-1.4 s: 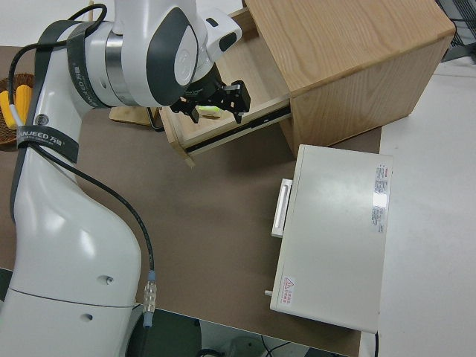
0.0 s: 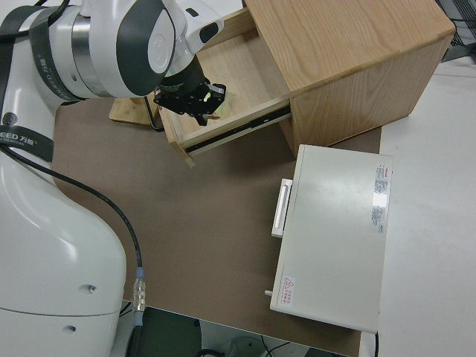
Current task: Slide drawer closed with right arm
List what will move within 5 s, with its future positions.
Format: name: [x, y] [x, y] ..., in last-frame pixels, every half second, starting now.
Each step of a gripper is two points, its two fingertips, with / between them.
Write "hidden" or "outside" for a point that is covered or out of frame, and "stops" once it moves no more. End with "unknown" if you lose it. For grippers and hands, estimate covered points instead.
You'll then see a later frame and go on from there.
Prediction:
wooden drawer with black handle: [216, 85] [216, 85] [216, 85] [216, 85] [216, 85] [216, 85] [217, 84] [223, 82] [230, 79] [246, 72] [265, 65]
small green carton: [213, 100] [213, 100] [213, 100] [213, 100] [213, 100] [213, 100] [214, 100] [221, 97] [228, 94] [244, 88] [264, 80]
black robot gripper: [201, 124]/[205, 124] [166, 123]/[169, 123] [132, 122]/[135, 121] [106, 124]/[110, 121] [115, 130]/[119, 127] [125, 134]/[130, 131] [134, 134]/[139, 131] [147, 129]/[151, 126] [160, 124]/[164, 122] [179, 119]/[184, 116] [201, 113]/[206, 110]

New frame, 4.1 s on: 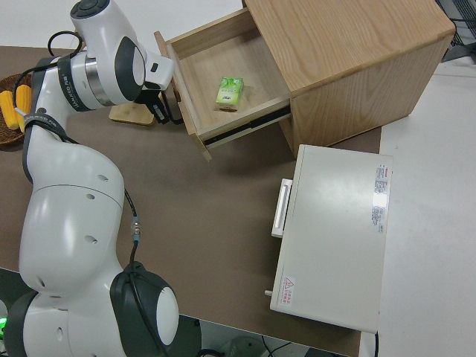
wooden drawer with black handle: [232, 78] [251, 70] [270, 63] [285, 56] [299, 51] [312, 45] stops
small green carton: [230, 94] [249, 86] [269, 78] hidden hidden hidden hidden hidden hidden hidden hidden
black robot gripper: [163, 123]/[167, 120] [185, 117]/[190, 115] [207, 112]/[212, 109] [226, 109]/[232, 106] [244, 108]/[250, 105] [262, 108]/[268, 104] [266, 108]/[272, 103] [258, 107]/[264, 103] [246, 106]/[252, 101] [227, 114]/[232, 111] [205, 124]/[208, 124]

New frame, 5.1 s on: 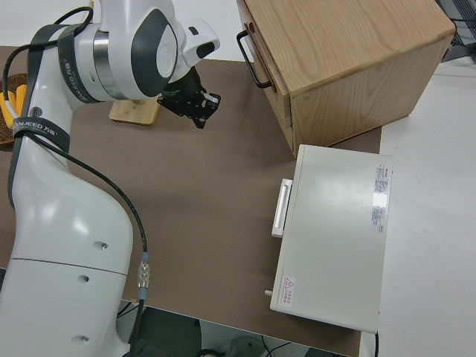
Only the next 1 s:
black robot gripper: [199, 127]/[202, 127] [204, 127]/[208, 127] [209, 126]/[213, 126]

